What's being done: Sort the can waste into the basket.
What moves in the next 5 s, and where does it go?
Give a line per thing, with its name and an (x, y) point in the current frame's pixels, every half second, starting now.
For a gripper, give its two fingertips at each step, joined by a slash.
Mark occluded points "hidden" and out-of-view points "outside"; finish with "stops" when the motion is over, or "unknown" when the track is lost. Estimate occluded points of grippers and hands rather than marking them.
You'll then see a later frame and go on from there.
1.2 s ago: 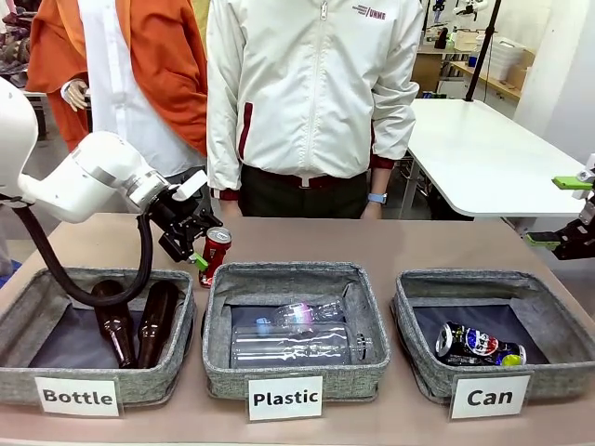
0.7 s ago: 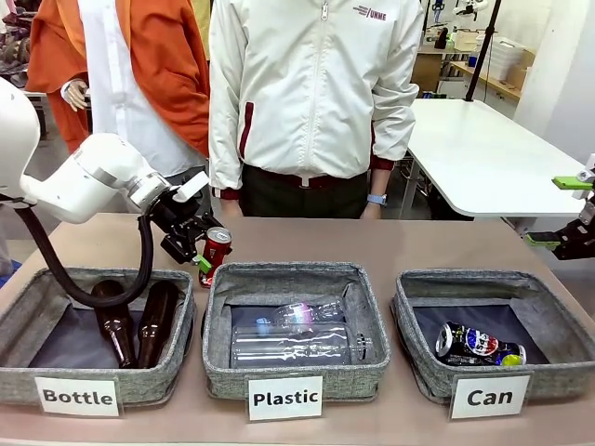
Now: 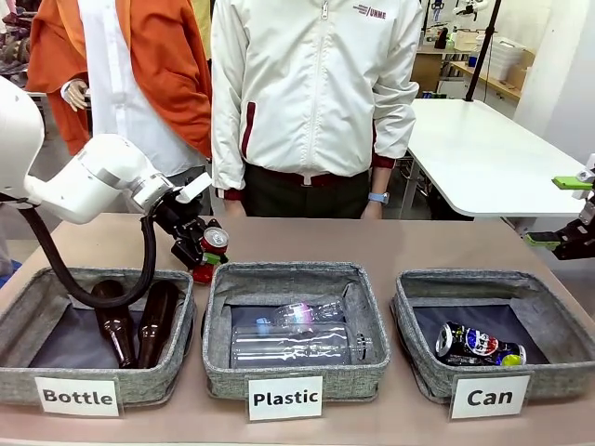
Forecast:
red soda can: (209, 256) (146, 228) (47, 193) (24, 249) (23, 231) (195, 202) (361, 212) (454, 250) (486, 284) (478, 285) (472, 318)
robot's left gripper: (224, 268)/(229, 264) (210, 237)/(210, 237) (84, 216)/(84, 216) (52, 276)/(52, 276) (51, 258)/(51, 258) (242, 220)/(242, 220) (399, 237)/(399, 237) (477, 263)/(477, 263) (493, 304)/(493, 304) (495, 310)/(484, 285) (502, 308)/(489, 276)
robot's right gripper: (529, 237)/(555, 184) (529, 237)/(555, 184) (530, 237)/(555, 184) (529, 237)/(555, 184) (529, 237)/(555, 184) (584, 224)/outside outside outside outside stops

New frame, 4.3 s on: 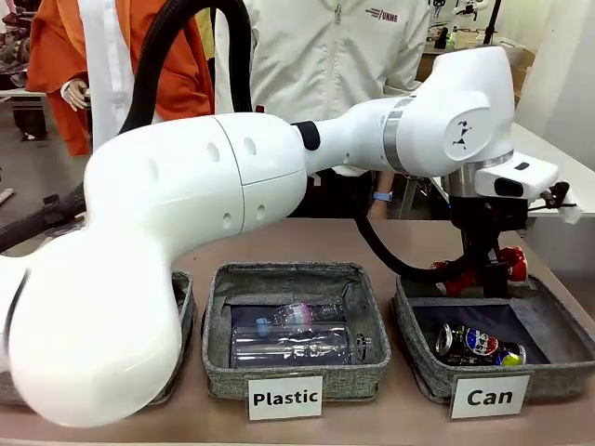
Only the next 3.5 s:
red soda can: (480, 272) (474, 305) (469, 338) (476, 353) stops
black Pepsi can: (480, 347) (483, 341) (485, 336) (512, 336) stops
robot's left gripper: (489, 296)/(485, 288) (500, 307)/(492, 288) (503, 306)/(490, 276) (502, 276)/(486, 245) (432, 204)/(410, 196) (315, 185)/(287, 193) (151, 224)/(139, 252) (64, 188)/(63, 229)
robot's right gripper: outside outside outside outside outside (527, 258)/(545, 214) (445, 231)/(454, 182) (433, 231)/(437, 183)

